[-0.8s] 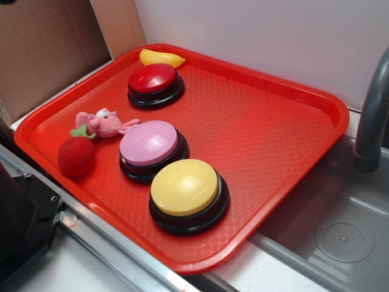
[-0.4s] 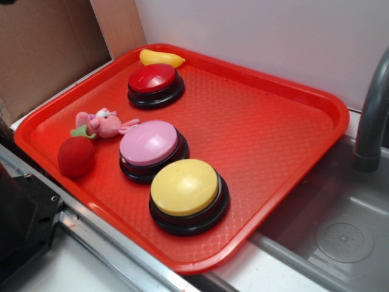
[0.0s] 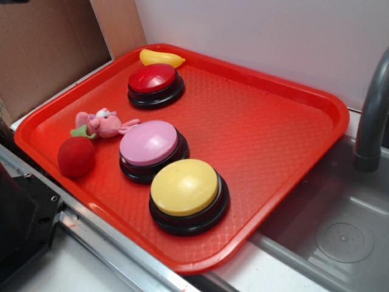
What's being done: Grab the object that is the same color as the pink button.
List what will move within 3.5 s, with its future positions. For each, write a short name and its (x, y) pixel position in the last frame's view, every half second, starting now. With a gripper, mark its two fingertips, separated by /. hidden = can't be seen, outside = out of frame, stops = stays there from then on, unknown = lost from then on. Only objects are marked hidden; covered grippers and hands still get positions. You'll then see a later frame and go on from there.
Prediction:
robot's right gripper: outside (14, 36)/(57, 16) (40, 76)/(78, 53) (51, 113)/(88, 91) (66, 134)/(103, 113) (74, 139)/(109, 119) (84, 131)/(102, 121) (84, 122)/(97, 115)

